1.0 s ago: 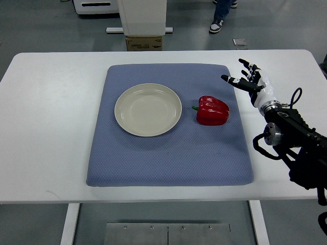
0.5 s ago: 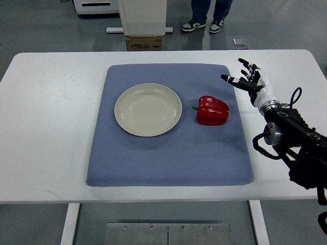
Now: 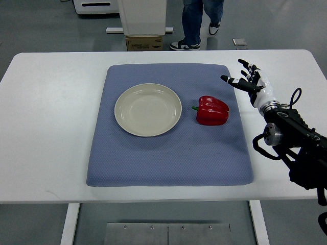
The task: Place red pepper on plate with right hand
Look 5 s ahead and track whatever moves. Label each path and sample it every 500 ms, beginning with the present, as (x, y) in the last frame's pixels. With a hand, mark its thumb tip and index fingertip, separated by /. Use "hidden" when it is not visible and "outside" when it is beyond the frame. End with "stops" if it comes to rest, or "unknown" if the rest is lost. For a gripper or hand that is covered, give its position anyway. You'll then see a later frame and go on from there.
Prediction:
red bell pepper: (212, 110) (212, 110) (212, 110) (212, 110) (212, 110) (212, 110) (212, 110) (212, 110) (212, 110) (212, 102) (208, 91)
right robot hand: (221, 77)/(239, 60) (223, 76)/(240, 59) (221, 71)/(239, 53) (215, 84)/(224, 60) (210, 97)/(208, 67) (206, 110)/(197, 76) (210, 123)/(198, 90) (214, 123)/(202, 93) (210, 123)/(199, 95) (209, 115)/(199, 87) (204, 105)/(195, 78)

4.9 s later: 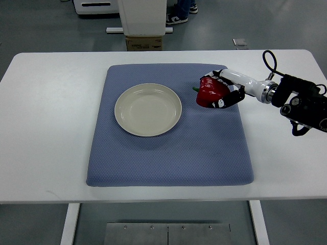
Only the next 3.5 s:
red bell pepper: (213, 92) (184, 87) (159, 94) (146, 99) (148, 102) (150, 106) (152, 107) (153, 106)
right robot hand: (208, 106)/(200, 79) (180, 101)/(171, 73) (156, 107)/(146, 80) (144, 113)/(132, 85) (146, 118)/(134, 88) (148, 122)/(137, 91) (166, 104)/(159, 72) (197, 79)/(203, 52)

